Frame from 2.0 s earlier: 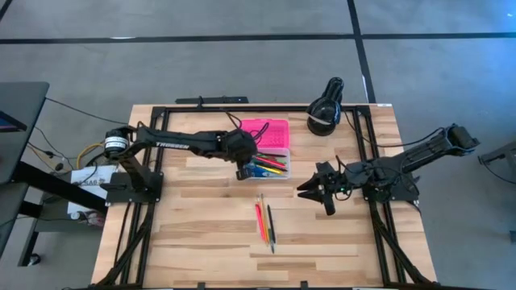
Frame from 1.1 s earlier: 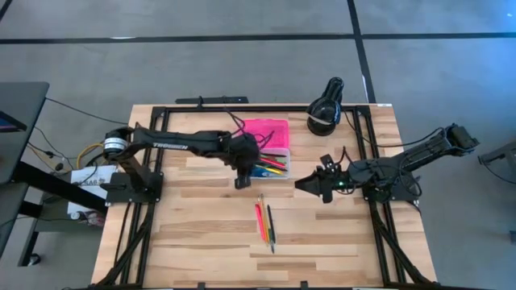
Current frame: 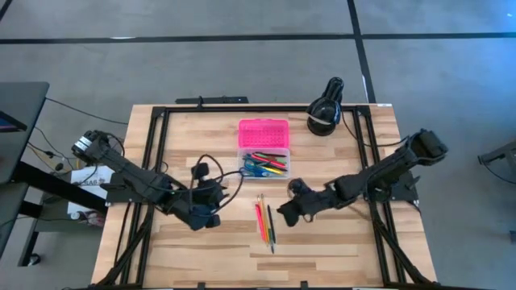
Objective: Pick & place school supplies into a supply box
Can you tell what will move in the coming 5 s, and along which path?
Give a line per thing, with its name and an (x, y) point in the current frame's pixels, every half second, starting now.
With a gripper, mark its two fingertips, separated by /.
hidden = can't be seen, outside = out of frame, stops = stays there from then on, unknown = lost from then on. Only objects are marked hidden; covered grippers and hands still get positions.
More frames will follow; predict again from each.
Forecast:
robot's right gripper: (277, 211)/(280, 208) (275, 216)/(279, 213) (272, 221)/(277, 218) stops

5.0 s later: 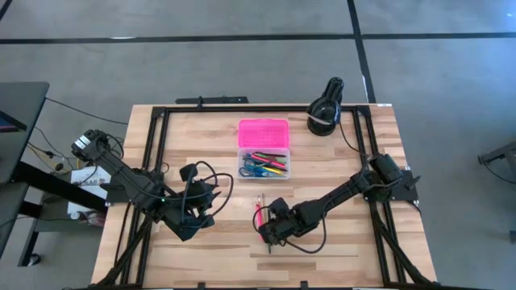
robot's right gripper: (271, 224)/(275, 221) (269, 225)/(274, 222) (270, 225)/(274, 221) (272, 225)/(277, 221) (277, 223)/(282, 220) (268, 225)/(272, 222) (268, 224)/(273, 221) (271, 230)/(276, 227) (277, 229)/(279, 228) (281, 227)/(281, 227) (287, 219)/(288, 219)

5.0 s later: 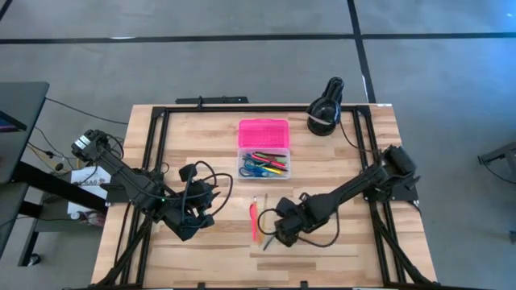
robot's left gripper: (218, 187)/(220, 191) (219, 185)/(221, 189) (220, 187)/(222, 192) (219, 187)/(221, 192) (219, 188)/(221, 192) (220, 191)/(221, 196) (236, 209)/(236, 214) (236, 204)/(239, 206) (245, 214)/(248, 217) (248, 224)/(255, 230) (249, 217)/(255, 224)
robot's right gripper: (287, 219)/(288, 219) (278, 186)/(278, 185) (262, 159)/(263, 158) (263, 168)/(263, 167) (265, 166)/(267, 164) (266, 166)/(268, 162) (279, 191)/(281, 187) (297, 207)/(300, 204) (302, 204)/(305, 201) stops

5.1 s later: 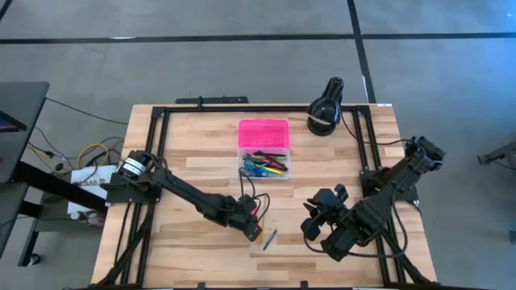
pink pen: (254, 222) (252, 222) (248, 221) (246, 219) (244, 217) (244, 214) (244, 213) (245, 213) (249, 204) (254, 193) (258, 181)
robot's left gripper: (249, 216)/(256, 224) (249, 217)/(255, 225) (237, 211)/(240, 219) (235, 214)/(235, 217) (237, 214)/(237, 219) (239, 215)/(238, 221) (238, 215)/(238, 217) (238, 215)/(238, 217) (238, 217)/(238, 219) (243, 210)/(243, 212) (255, 176)/(255, 177)

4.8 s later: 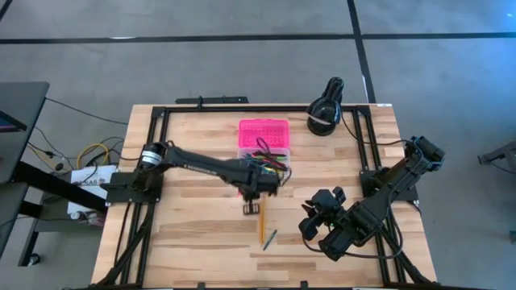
pink pen: (257, 186) (260, 173) (264, 160) stops
robot's left gripper: (253, 192)/(253, 194) (262, 162)/(263, 164) (262, 158)/(262, 160) (257, 157)/(257, 164) (256, 167)/(255, 175) (228, 174)/(229, 183) (205, 192)/(209, 201) (200, 204)/(204, 211) stops
robot's right gripper: (303, 205)/(305, 202) (301, 206)/(304, 204) (300, 207)/(303, 205) (299, 209)/(302, 206) (289, 218)/(291, 214) (276, 234)/(275, 230) (272, 244)/(271, 240) (271, 243)/(269, 240) (267, 241)/(264, 234) (270, 244)/(266, 236) (273, 241)/(270, 236)

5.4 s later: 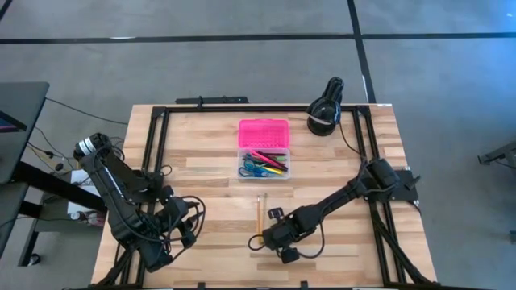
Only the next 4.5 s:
robot's left gripper: (200, 203)/(204, 211) (199, 201)/(203, 209) (199, 196)/(204, 204) (201, 194)/(205, 201) (201, 194)/(205, 202) (201, 194)/(206, 202) (201, 196)/(206, 203) (213, 196)/(216, 204) (241, 201)/(239, 209) (250, 199)/(252, 206)
robot's right gripper: (278, 242)/(277, 240) (291, 249)/(291, 248) (294, 245)/(294, 245) (284, 222)/(284, 222) (275, 174)/(275, 174) (275, 170)/(276, 169) (273, 172)/(276, 167) (275, 191)/(278, 185) (289, 206)/(292, 200) (305, 215)/(309, 209)

